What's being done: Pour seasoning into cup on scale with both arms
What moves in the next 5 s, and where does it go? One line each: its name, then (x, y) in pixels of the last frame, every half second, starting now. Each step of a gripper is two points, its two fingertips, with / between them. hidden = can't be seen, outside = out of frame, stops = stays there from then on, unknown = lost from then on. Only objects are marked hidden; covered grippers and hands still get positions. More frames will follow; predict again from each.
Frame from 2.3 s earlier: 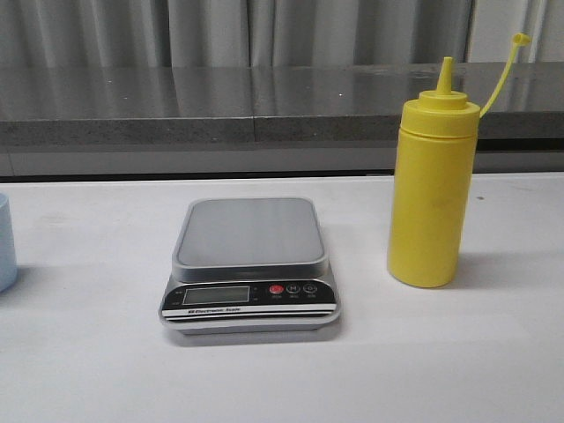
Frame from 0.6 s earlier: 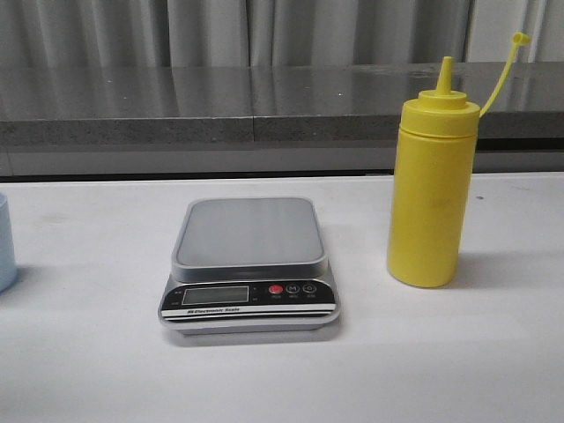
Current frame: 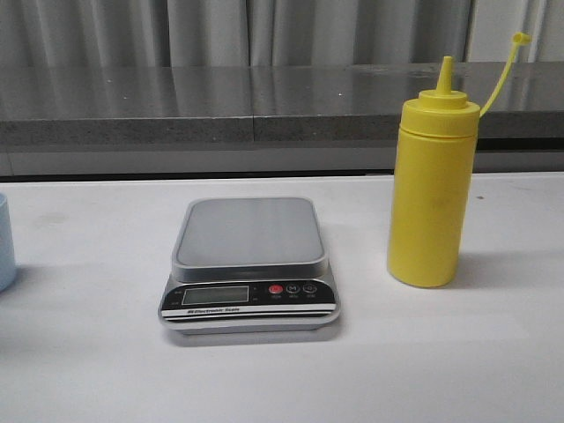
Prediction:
light blue cup: (4, 242) (4, 242) (4, 242) (7, 214) (20, 176) (139, 130) (224, 161) (245, 183) (250, 188) (254, 188) (255, 189)
robot's left gripper: outside outside outside outside outside (110, 98)/(114, 97) (206, 139)/(209, 139) (225, 167)/(228, 167) (227, 168)/(230, 168) (209, 176)/(244, 176) (211, 135)/(251, 132)

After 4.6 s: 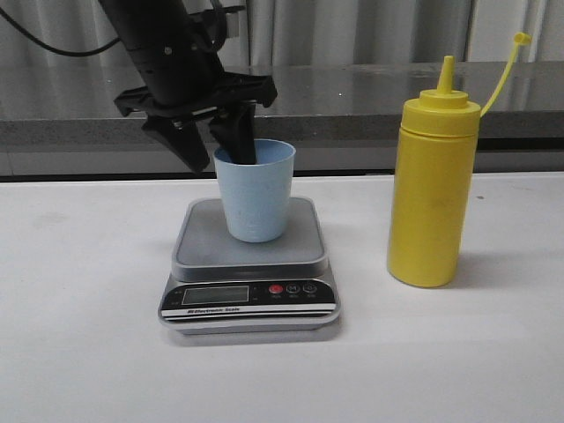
robot's left gripper: (210, 165)/(248, 165) (205, 122)/(246, 120) (66, 5)/(112, 2) outside outside stops

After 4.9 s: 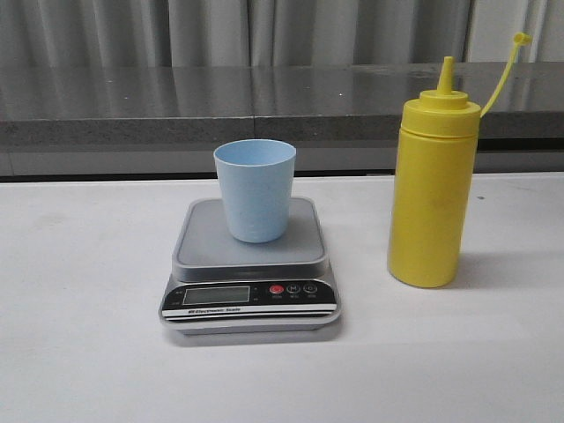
yellow squeeze bottle: (433, 185) (433, 185) (433, 185) (433, 185) (433, 185) (433, 185) (434, 185) (436, 184) (428, 160) (405, 134) (386, 129)
robot's right gripper: outside outside (526, 177)/(542, 174) (461, 195)/(523, 177) (438, 217)/(497, 202) (413, 184)/(469, 171) (403, 168)/(458, 156) (406, 189)/(449, 180) (400, 171)/(442, 156) (376, 161)/(400, 122) (385, 158)/(390, 108)

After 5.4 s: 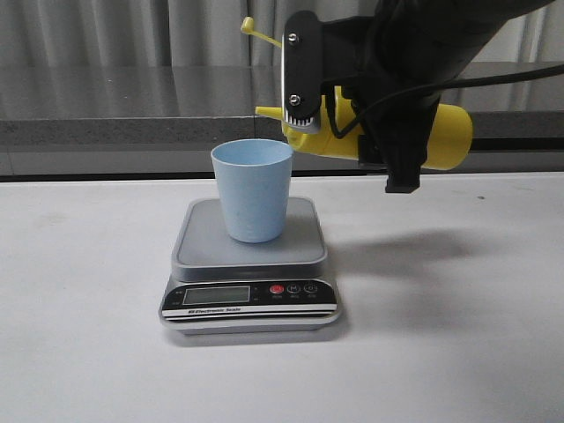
yellow squeeze bottle: (372, 130) (372, 109) (372, 89) (383, 83) (397, 80) (417, 105) (400, 148) (392, 175) (392, 179) stops
robot's right gripper: (367, 158)/(361, 107) (383, 120)/(367, 69) (372, 114)/(351, 64) (378, 133)/(379, 82) (365, 98)/(400, 68) (383, 115)/(421, 102) (368, 152)/(403, 137) (362, 186)/(395, 173) (362, 185)/(396, 173) (357, 187)/(399, 172) (358, 188)/(400, 173)

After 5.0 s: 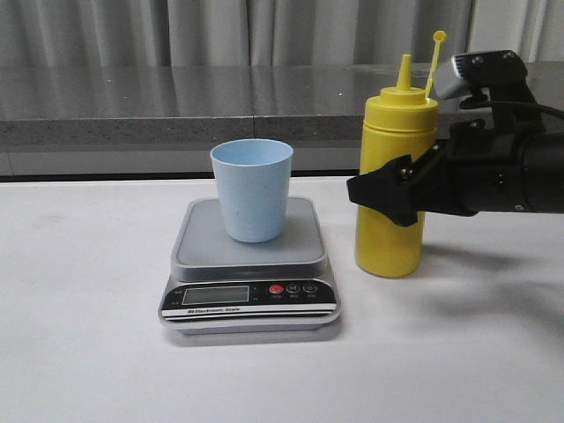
robot's right gripper: (358, 188)/(400, 173) (372, 206)/(416, 191) (403, 190)/(451, 177) (469, 172)/(525, 152) outside outside stops

